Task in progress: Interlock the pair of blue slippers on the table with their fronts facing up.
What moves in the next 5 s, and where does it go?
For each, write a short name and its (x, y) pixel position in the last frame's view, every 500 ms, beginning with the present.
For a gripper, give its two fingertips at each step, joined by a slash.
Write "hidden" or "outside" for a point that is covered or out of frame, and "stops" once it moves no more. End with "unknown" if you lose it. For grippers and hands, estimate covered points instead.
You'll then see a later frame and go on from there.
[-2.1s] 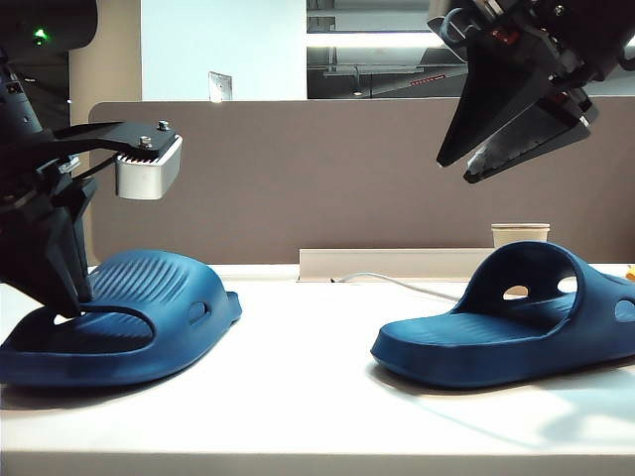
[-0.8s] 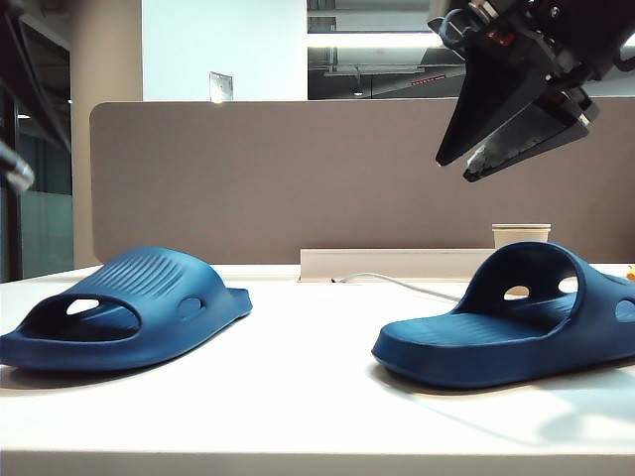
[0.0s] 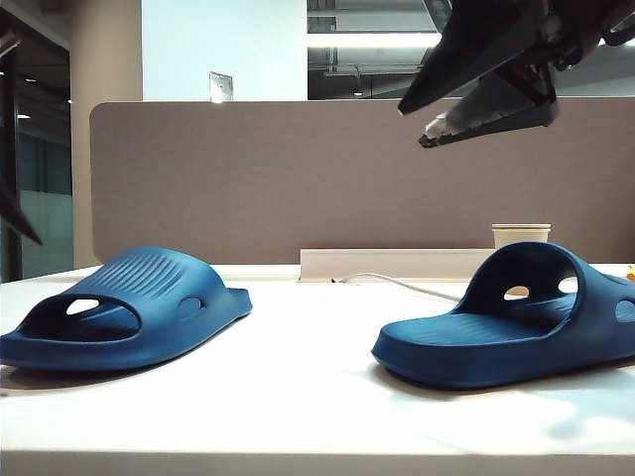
blue slipper: (122, 312) (122, 312) (122, 312) (122, 312) (122, 312) (122, 312) (122, 312) (122, 312) (125, 312) (138, 308) (179, 293)
robot's left gripper: (4, 282)/(40, 247) outside/(25, 284) outside/(20, 285) outside/(16, 292) outside/(16, 290) outside/(21, 327) (2, 377)/(42, 325) (8, 368)/(46, 316) (30, 379)/(66, 328) (46, 370)/(65, 345) (87, 328)/(92, 322)
robot's right gripper: (404, 109)/(424, 143) (349, 59)/(364, 107) (332, 58)/(348, 106) (332, 58)/(348, 105) (327, 54)/(343, 103) (312, 45)/(329, 97) (312, 52)/(329, 100) (311, 51)/(329, 100) (311, 51)/(329, 100) (323, 84)/(343, 121) (336, 111)/(360, 139)

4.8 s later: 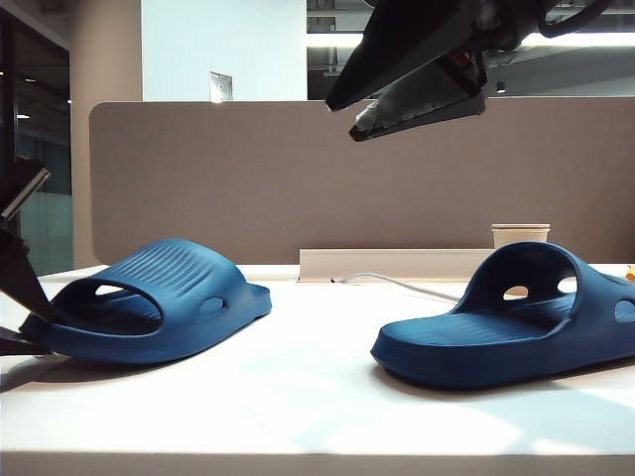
blue slipper: (149, 304) (207, 279) (219, 263) (223, 213) (214, 133) (201, 159) (194, 175) (188, 183) (192, 179) stops
robot's left gripper: (62, 351)/(72, 338) (117, 285)/(122, 280) (112, 236)/(118, 233) (106, 163)/(111, 160) (62, 109)/(67, 103) (31, 126)/(36, 118) (24, 136)/(28, 130) (25, 135)/(29, 128) stops
robot's right gripper: (331, 101)/(353, 132) (344, 122)/(369, 147) (394, 160)/(424, 167) (463, 177)/(493, 181) (523, 184)/(553, 190) (581, 201)/(611, 206) (606, 254)/outside (619, 255)/outside (618, 289)/outside (622, 302)/outside (610, 310)/outside

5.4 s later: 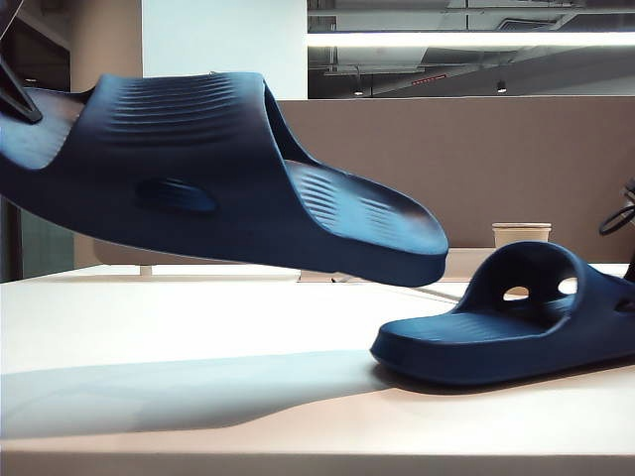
blue slipper: (192, 178) (182, 184) (138, 211) (127, 254) (157, 260) (187, 266) (208, 278) (229, 285) (231, 300) (231, 314) (226, 319)
blue slipper: (526, 319) (513, 310) (516, 297) (502, 279) (480, 264) (458, 249) (428, 247) (386, 247) (355, 260) (327, 271) (311, 272)
robot's left gripper: (28, 131)/(32, 124) (24, 139)/(28, 133) outside/(4, 147) outside (6, 232)/(11, 226) (43, 244)/(47, 238) (69, 261)/(74, 255) (92, 269)/(96, 263) (99, 300)/(104, 294) (104, 310)/(108, 305) (103, 322)/(109, 317)
robot's right gripper: (612, 312)/outside (607, 306)/(618, 315) (622, 283)/(632, 294) (605, 262)/(613, 273) (586, 246)/(593, 258) (555, 241)/(562, 252) (518, 235)/(524, 246) (480, 253)/(488, 262) (443, 265)/(452, 273) (404, 274)/(414, 282) (379, 270)/(388, 277)

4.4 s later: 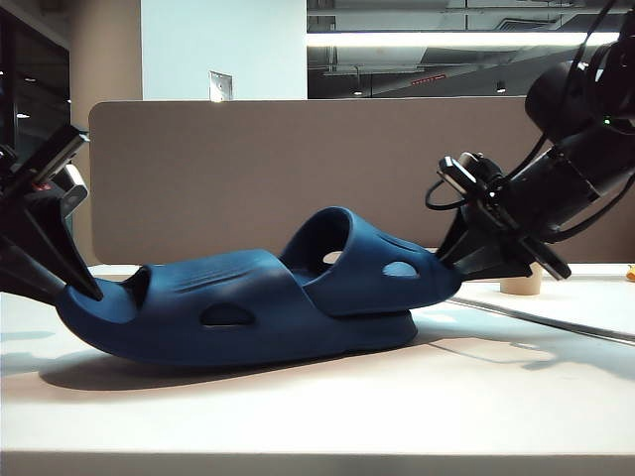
blue slipper: (232, 312) (227, 318) (223, 322) (213, 306) (228, 295) (233, 292) (257, 292) (277, 302) (296, 313) stops
blue slipper: (330, 271) (315, 272) (303, 273) (299, 269) (314, 262) (322, 259) (337, 258) (353, 263) (366, 268) stops
robot's left gripper: (105, 307)/(110, 302) (103, 322)/(109, 317) (102, 323)/(107, 318) (108, 321)/(123, 305) (118, 308)/(134, 291) (122, 306)/(138, 289) (116, 303)/(145, 273) (67, 301)/(120, 264) (54, 260)/(103, 223) (73, 159)/(112, 118) outside
robot's right gripper: (416, 276)/(425, 284) (379, 270)/(389, 277) (379, 270)/(389, 276) (376, 273)/(389, 282) (387, 276)/(412, 292) (417, 267)/(451, 291) (445, 262)/(477, 288) (450, 262)/(481, 288) (471, 227)/(501, 252) (474, 164)/(504, 188) outside/(559, 5)

